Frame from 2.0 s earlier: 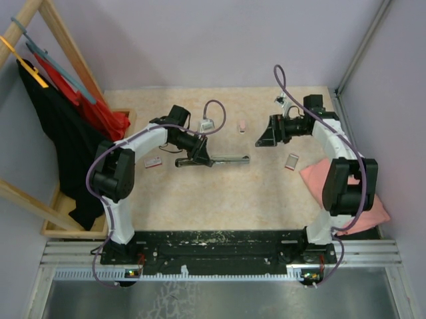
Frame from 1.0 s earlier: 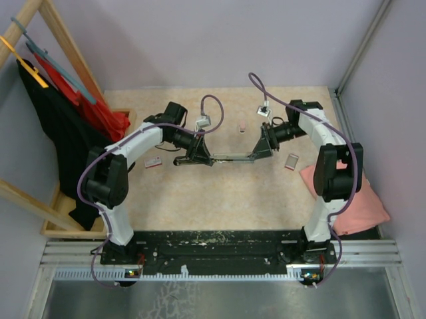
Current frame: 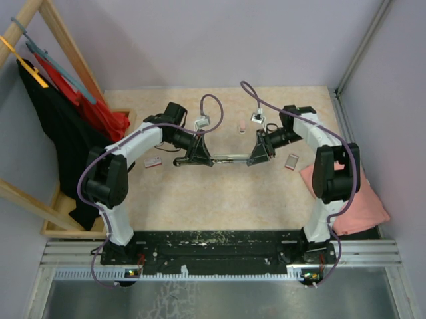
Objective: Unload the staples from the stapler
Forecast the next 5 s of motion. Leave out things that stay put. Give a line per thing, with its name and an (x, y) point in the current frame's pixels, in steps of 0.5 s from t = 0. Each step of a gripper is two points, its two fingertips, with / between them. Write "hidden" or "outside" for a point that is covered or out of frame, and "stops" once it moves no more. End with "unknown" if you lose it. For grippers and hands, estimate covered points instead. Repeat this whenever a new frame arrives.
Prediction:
long black and metal stapler: (213, 159) (217, 169) (221, 174) (226, 176) (231, 178) (235, 180) (236, 178) (235, 179) (233, 175) (232, 174) (232, 171)
robot's left gripper: (214, 163)/(214, 165) (214, 163)/(214, 165) (214, 157)/(214, 165) (220, 167)/(222, 175) (230, 167)/(231, 174) (240, 177)/(236, 182) (241, 182)/(237, 184) (244, 176)/(241, 178) (246, 180)/(243, 182) (245, 180)/(243, 182) (243, 176)/(243, 177)
robot's right gripper: (247, 165)/(247, 163) (248, 166)/(248, 163) (248, 165)/(248, 163) (245, 159)/(246, 158) (242, 155)/(243, 154) (242, 150)/(243, 149) (244, 148)/(244, 147) (243, 150)/(244, 150) (245, 146)/(245, 145) stops

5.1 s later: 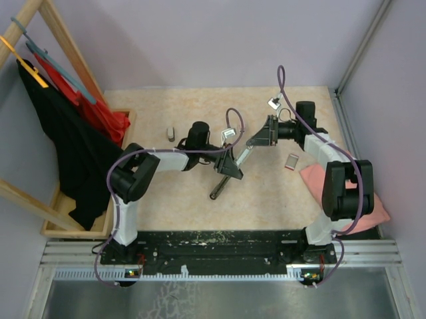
long black and metal stapler: (232, 170) (215, 154) (203, 157) (200, 164) (203, 169) (204, 166) (207, 159) (209, 160) (213, 166) (215, 172) (216, 177)
robot's left gripper: (242, 175)/(242, 176) (224, 159)/(227, 162) (208, 161)/(212, 165) (200, 156)/(204, 162) (201, 158)/(203, 165) (205, 156)/(208, 162) (207, 156)/(211, 162) (213, 163)/(216, 168) (219, 174)/(221, 177) (222, 182)/(223, 184) (224, 186)/(224, 189)
robot's right gripper: (247, 143)/(247, 143) (250, 141)/(255, 140) (252, 139)/(259, 139) (256, 136)/(265, 136) (259, 135)/(267, 135) (260, 133)/(268, 133) (262, 136)/(271, 129) (260, 150)/(267, 133) (243, 165)/(242, 144) (236, 174)/(231, 154) (236, 177)/(231, 160)

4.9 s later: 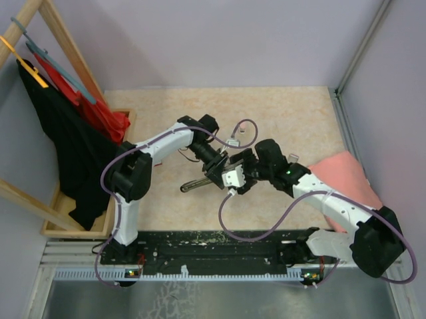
long black and metal stapler: (216, 176) (216, 179) (215, 180) (214, 181) (216, 173) (229, 146) (252, 112) (263, 110) (262, 123) (261, 130) (261, 125)
small pink stapler: (242, 126) (242, 126) (242, 126) (242, 126) (242, 126) (242, 126) (242, 126) (242, 127) (241, 131) (238, 139) (238, 141)
robot's left gripper: (224, 185)/(224, 188) (224, 188)/(225, 191) (224, 190)/(224, 192) (224, 186)/(224, 192) (214, 164)/(217, 173) (177, 141)/(183, 149) (166, 152)/(172, 160) (167, 156)/(172, 165) stops
robot's right gripper: (236, 175)/(232, 157) (233, 177)/(230, 165) (232, 177)/(230, 169) (232, 178)/(230, 170) (232, 176)/(231, 168) (243, 148)/(245, 140) (266, 124)/(270, 118) (273, 121)/(276, 115) (276, 131)/(278, 125) (277, 140)/(278, 134) (277, 129)/(278, 123)

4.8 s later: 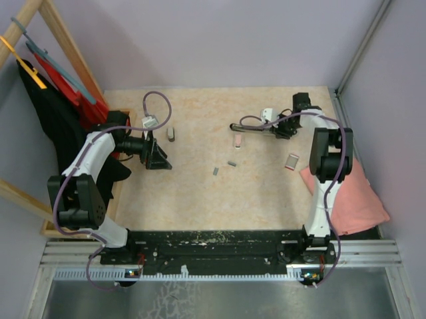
long black and metal stapler: (261, 130) (262, 118) (263, 113) stops
robot's left gripper: (167, 157)/(172, 166) (168, 158)/(171, 167) (168, 158)/(172, 168) (168, 158)/(172, 168) (168, 158)/(172, 168) (168, 158)/(172, 168) (166, 157)/(171, 167) (160, 150)/(169, 161) stops
robot's right gripper: (277, 136)/(278, 130) (277, 124)/(277, 117) (277, 119)/(277, 112) (278, 119)/(280, 106) (282, 117)/(286, 101) (281, 121)/(287, 105) (253, 127)/(265, 113) (235, 130)/(250, 123) (231, 140)/(245, 134) (234, 143)/(247, 138) (240, 142)/(248, 138)

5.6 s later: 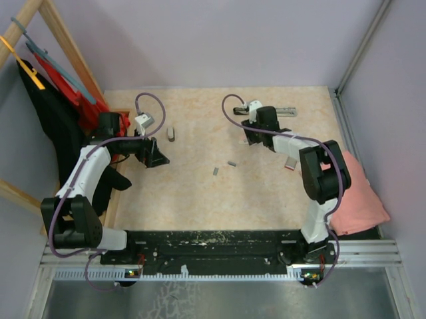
small pink stapler: (246, 140) (246, 140) (246, 140) (244, 135) (244, 134) (244, 135) (244, 135) (234, 145) (232, 148) hidden hidden
robot's left gripper: (159, 150)/(169, 160) (174, 145)/(183, 159) (205, 131)/(213, 148) (204, 133)/(213, 149) (204, 133)/(212, 149) (204, 133)/(213, 150) (204, 134)/(213, 150) (204, 135)/(214, 150) (218, 138)/(229, 153) (230, 139)/(239, 150) (232, 144)/(236, 148)
robot's right gripper: (248, 137)/(258, 132) (243, 136)/(257, 130) (253, 135)/(265, 135) (245, 135)/(253, 138) (241, 136)/(248, 139) (243, 127)/(251, 130) (239, 126)/(248, 129) (230, 138)/(238, 141) (247, 131)/(257, 136) (273, 123)/(283, 129) (273, 123)/(282, 129)

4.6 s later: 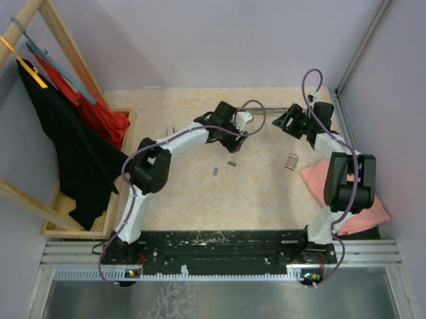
small pink stapler: hidden hidden (229, 145) (214, 138) (207, 145) (208, 148) (208, 151) (207, 153) (207, 155) stops
robot's left gripper: (230, 139)/(239, 150) (233, 144)/(236, 147) (230, 142)/(233, 145) (219, 134)/(221, 138) (209, 145)/(211, 149) (211, 146)/(212, 150) (211, 147)/(212, 151) (211, 148)/(213, 152) (211, 150)/(213, 155) stops
robot's right gripper: (273, 123)/(283, 129) (273, 123)/(282, 129) (269, 123)/(277, 129) (242, 127)/(247, 131) (225, 137)/(228, 140) (219, 142)/(221, 145) (215, 147)/(216, 149) (213, 151)/(215, 153) (213, 153)/(214, 155) stops

